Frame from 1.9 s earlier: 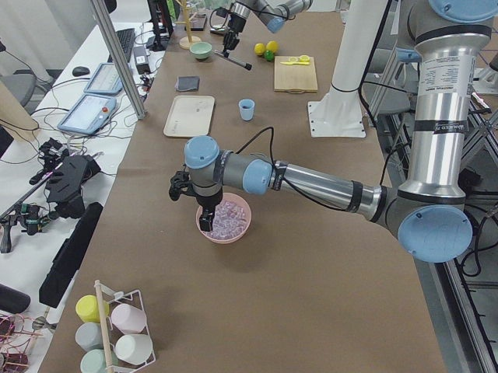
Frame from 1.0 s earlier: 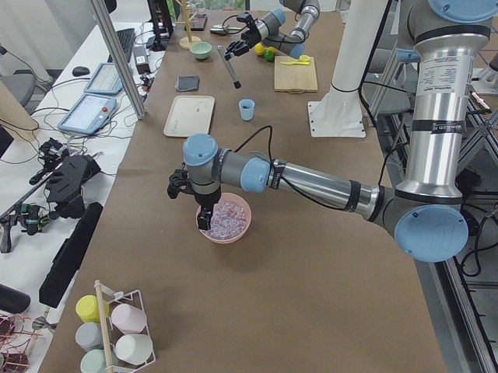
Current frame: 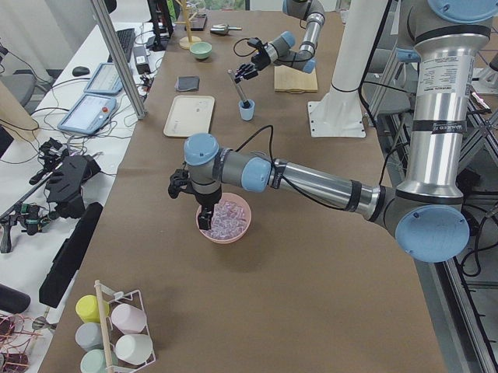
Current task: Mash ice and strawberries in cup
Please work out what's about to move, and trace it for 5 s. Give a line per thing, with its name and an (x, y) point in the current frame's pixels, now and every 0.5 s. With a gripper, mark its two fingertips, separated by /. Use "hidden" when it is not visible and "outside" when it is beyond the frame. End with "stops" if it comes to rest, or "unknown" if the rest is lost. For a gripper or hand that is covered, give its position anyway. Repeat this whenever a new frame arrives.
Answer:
metal muddler with black tip: (240, 90) (240, 89) (240, 88) (238, 80) (239, 84) (240, 88) (240, 92) (236, 78) (231, 64) (228, 53) (232, 55)
robot's left gripper: (208, 228)/(215, 204) (208, 228)/(216, 205) (209, 229)/(216, 205) (211, 230)/(218, 207) (213, 231)/(220, 207) (214, 232)/(221, 208) (214, 231)/(221, 207) (215, 229)/(221, 206) (220, 229)/(226, 205) stops
robot's right gripper: (235, 83)/(232, 81) (237, 86)/(235, 84) (236, 81)/(233, 79) (235, 75)/(232, 73) (235, 85)/(233, 83) (236, 87)/(233, 85) (236, 84)/(233, 82) (222, 66)/(219, 64) (215, 61)/(214, 59) (222, 50)/(223, 49) (228, 57)/(229, 55)

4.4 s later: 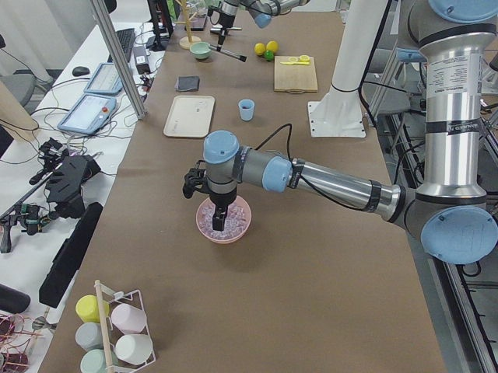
metal muddler with black tip: (227, 53) (231, 55) (235, 56) (238, 58) stops
robot's left gripper: (220, 229)/(227, 205) (222, 230)/(228, 207) (222, 230)/(228, 206) (221, 230)/(228, 206) (220, 228)/(226, 205) (214, 231)/(220, 207) (198, 239)/(206, 215) (185, 251)/(195, 224) (199, 275)/(209, 247) (215, 289)/(224, 259) (215, 290)/(224, 260)
robot's right gripper: (220, 53)/(220, 51) (227, 56)/(228, 54) (231, 61)/(232, 58) (232, 62)/(232, 60) (231, 61)/(232, 55) (227, 41)/(229, 34) (239, 16)/(239, 10) (248, 4)/outside (248, 3)/outside (249, 4)/outside (253, 5)/outside

